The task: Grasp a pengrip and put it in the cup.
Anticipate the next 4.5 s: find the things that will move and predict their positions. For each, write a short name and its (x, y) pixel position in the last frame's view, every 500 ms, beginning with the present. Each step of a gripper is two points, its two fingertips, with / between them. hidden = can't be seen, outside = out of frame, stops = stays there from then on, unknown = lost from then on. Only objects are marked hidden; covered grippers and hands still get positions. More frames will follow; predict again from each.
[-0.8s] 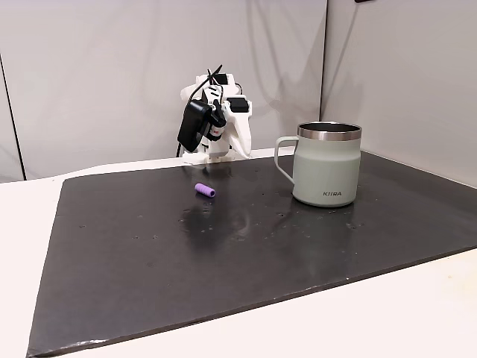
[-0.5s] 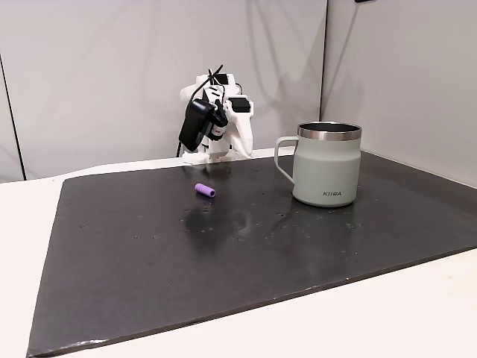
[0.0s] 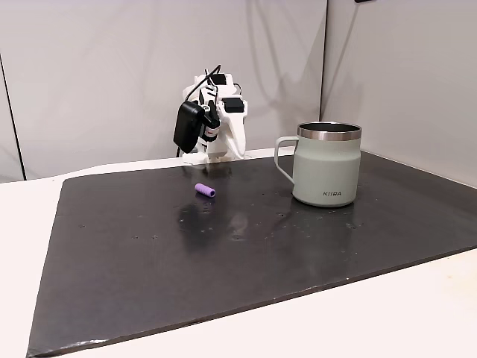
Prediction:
purple pen grip: (205, 190) (205, 190) (205, 190) (205, 190) (205, 190) (207, 190) (218, 165) (236, 123) (284, 102) (317, 92)
white robot gripper: (243, 158)/(240, 157) (233, 149)/(230, 147) (221, 160)/(224, 156) (209, 171)/(218, 165) (197, 182)/(212, 174) (200, 191)/(210, 184) (213, 169)/(218, 164) (232, 127)/(235, 123) (283, 105)/(281, 101) (318, 94)/(313, 91)

